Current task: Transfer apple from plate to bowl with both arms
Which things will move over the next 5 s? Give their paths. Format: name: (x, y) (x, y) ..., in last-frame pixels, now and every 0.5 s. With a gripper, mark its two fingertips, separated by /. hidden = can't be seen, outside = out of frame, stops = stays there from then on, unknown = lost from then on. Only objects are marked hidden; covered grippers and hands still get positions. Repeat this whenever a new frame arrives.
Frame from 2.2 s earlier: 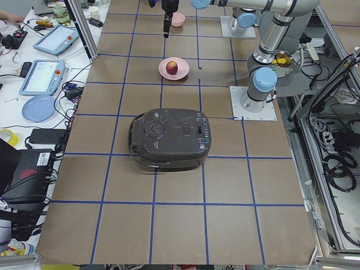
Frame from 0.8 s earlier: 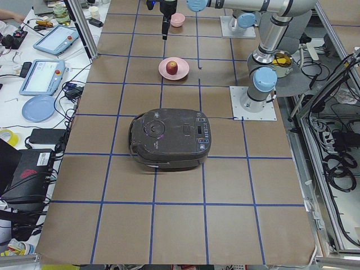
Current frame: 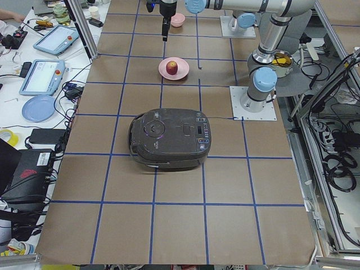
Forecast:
red apple: (172, 67) (172, 67) (172, 67) (172, 67) (172, 67) (172, 67) (172, 67) (172, 67) (172, 65) (172, 57) (171, 49)
small pink bowl: (177, 20) (177, 20) (177, 20) hidden hidden hidden hidden hidden hidden hidden (172, 40)
robot's left gripper: (165, 42)/(167, 32) (165, 43)/(167, 32) (165, 43)/(167, 33) (166, 51)/(167, 41) (168, 62)/(170, 52) (169, 68)/(171, 59) (169, 72)/(171, 63) (170, 73)/(172, 65) (171, 74)/(172, 66) (170, 71)/(171, 63) (169, 57)/(169, 49)
robot's right gripper: outside outside outside (173, 5)/outside (179, 20)/(179, 14) (179, 20)/(179, 19) (175, 17)/(175, 17) (171, 28)/(171, 28) (171, 37)/(171, 37) (170, 35)/(170, 31) (163, 8)/(165, 1)

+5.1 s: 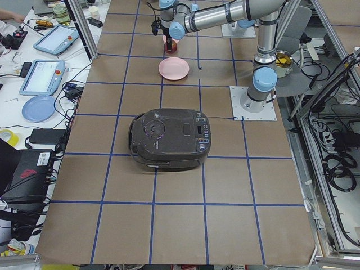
red apple: (171, 47) (170, 40) (170, 33) (171, 36) (172, 38) stops
robot's left gripper: (170, 54)/(170, 45) (173, 43)/(172, 34) (170, 39)/(169, 30) (169, 41)/(167, 32) (170, 43)/(168, 33) (167, 41)/(165, 31) (158, 52)/(158, 42) (155, 54)/(158, 43) (164, 46)/(167, 35) stops
robot's right gripper: (163, 1)/outside outside stops

